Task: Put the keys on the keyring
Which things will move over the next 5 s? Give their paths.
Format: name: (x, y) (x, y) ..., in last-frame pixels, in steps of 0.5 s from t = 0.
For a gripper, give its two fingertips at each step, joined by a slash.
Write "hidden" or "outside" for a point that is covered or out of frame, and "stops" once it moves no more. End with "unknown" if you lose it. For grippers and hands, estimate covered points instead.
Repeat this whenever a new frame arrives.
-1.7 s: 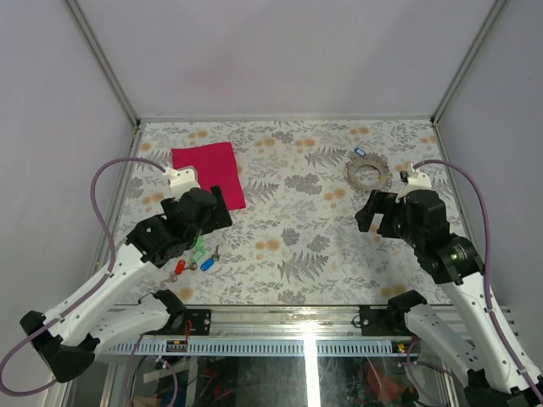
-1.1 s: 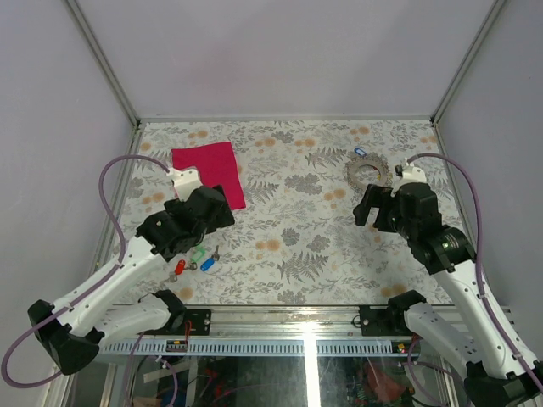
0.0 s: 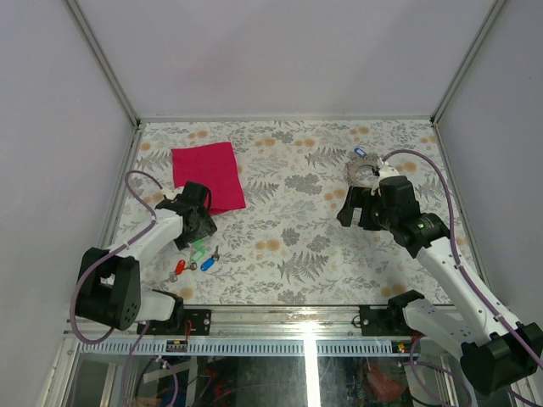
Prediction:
green-tagged key: (199, 243) hidden hidden hidden hidden (305, 242) (305, 242) (305, 242) (305, 242) (309, 242) (331, 240)
blue-tagged key: (210, 260) (210, 260) (210, 260) (211, 260) (212, 259) (212, 259) (212, 259) (212, 259) hidden hidden (309, 237)
robot's left gripper: (189, 245)/(208, 234) (190, 244)/(205, 236) (198, 239)/(200, 238) (220, 235)/(220, 235) (269, 227)/(283, 225) (209, 240)/(224, 232) (199, 252)/(212, 245) (204, 262)/(214, 256) (218, 260)/(224, 256) (265, 246)/(270, 245) (285, 233)/(303, 234)

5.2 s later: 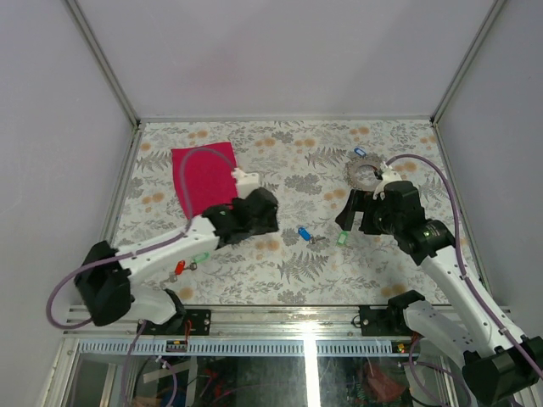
green-tagged key: (197, 261) (197, 261) (197, 261) (202, 261) (242, 256) (304, 248) stops
red-tagged key: (177, 270) (177, 270) (177, 270) (177, 270) (177, 270) (177, 270) (177, 270) (177, 270) (178, 270) (193, 262) (256, 245)
robot's left gripper: (256, 224)/(274, 221) (181, 247)/(193, 234) (187, 261)/(196, 252) (197, 261)/(199, 260) (244, 248)/(245, 248) (256, 233)/(272, 227) (178, 254)/(189, 238) (166, 270)/(174, 253) (178, 270)/(181, 265) (191, 263)/(191, 263) (249, 242)/(249, 242)

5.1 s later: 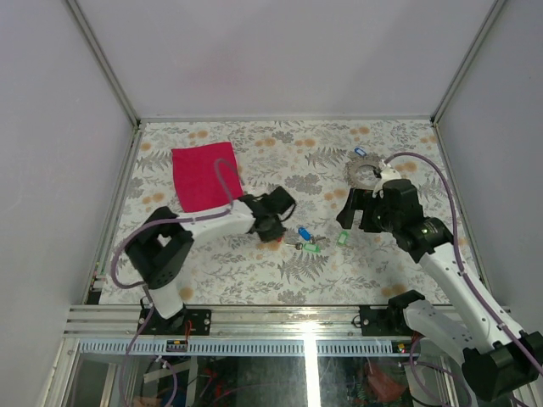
blue-tagged key: (309, 237) (321, 232) (321, 232) (321, 232) (321, 232) (321, 232) (321, 233) (320, 233) (317, 236) stops
red-tagged key: (277, 240) (307, 241) stops
large metal keyring disc: (367, 172) (367, 172) (367, 172) (367, 172) (367, 172) (367, 172) (356, 180) (330, 198) (317, 211) stops
robot's left gripper: (275, 237)/(275, 237) (282, 224)/(296, 221) (258, 214)/(280, 212) (248, 209)/(271, 207) (238, 211)/(263, 209) (232, 212)/(262, 210) (230, 212)/(259, 210) (225, 214)/(255, 211) (218, 216)/(247, 211) stops
robot's right gripper: (338, 219)/(365, 220) (351, 212)/(379, 216) (342, 187)/(369, 191) (340, 173)/(365, 176) (340, 172)/(364, 174) (336, 171)/(359, 173) (325, 177)/(346, 176) (298, 207)/(318, 201) (288, 223)/(307, 214) (292, 202)/(313, 193) (287, 198)/(297, 192)

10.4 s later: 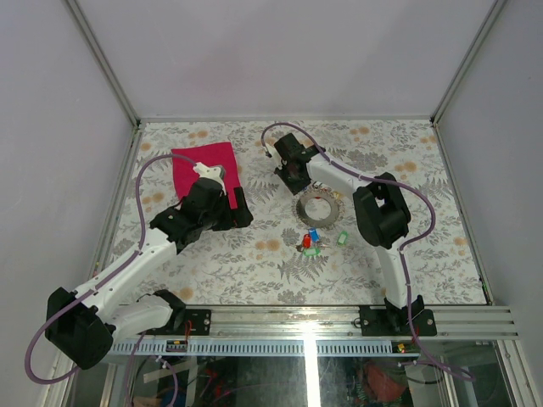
large metal keyring disc: (317, 209) (318, 208) (318, 208) (319, 206) (320, 203) (318, 204) (309, 205) (282, 208) (278, 202) (279, 214) (275, 218)
robot's left gripper: (224, 220)/(251, 217) (224, 221)/(250, 218) (224, 222)/(250, 218) (224, 222)/(250, 218) (224, 222)/(250, 218) (224, 222)/(250, 218) (224, 205)/(250, 205) (225, 185)/(248, 193) (227, 172)/(252, 185) (243, 179)/(258, 196) (257, 184)/(264, 200)
robot's right gripper: (296, 194)/(300, 191) (296, 195)/(300, 191) (296, 198)/(301, 193) (298, 195)/(300, 193) (299, 194)/(299, 194) (297, 194)/(297, 194) (291, 192)/(291, 192) (287, 186)/(287, 186) (283, 180)/(283, 180) (282, 187)/(282, 187) (282, 190)/(282, 190)

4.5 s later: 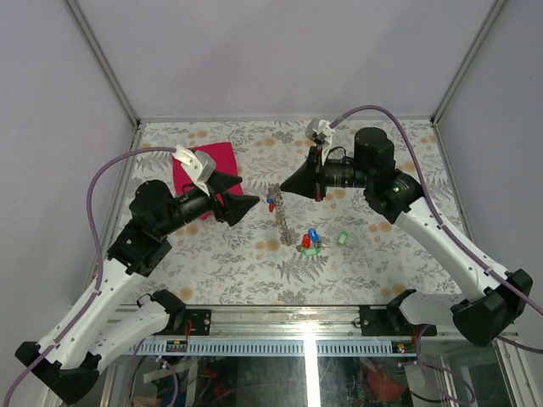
large metal keyring disc: (279, 215) (275, 219) (275, 219) (281, 223) (278, 223) (285, 226) (274, 230) (286, 235) (292, 242) (286, 246) (284, 245)
robot's left gripper: (244, 180)/(259, 197) (257, 185)/(264, 199) (264, 186)/(267, 196) (271, 190)/(272, 197) (279, 193)/(279, 197) (281, 197)/(281, 198) (277, 201)/(277, 201) (286, 211)/(286, 212) (290, 217)/(290, 217) (290, 219)/(290, 219) (286, 218)/(287, 221)
robot's right gripper: (282, 187)/(282, 187) (282, 190)/(282, 190) (282, 193)/(282, 193) (282, 193)/(282, 193) (282, 194)/(282, 194) (283, 194)/(283, 193) (298, 205)/(300, 184) (300, 216)/(302, 195) (296, 223)/(295, 210) (289, 222)/(289, 218) (288, 221)/(288, 221)

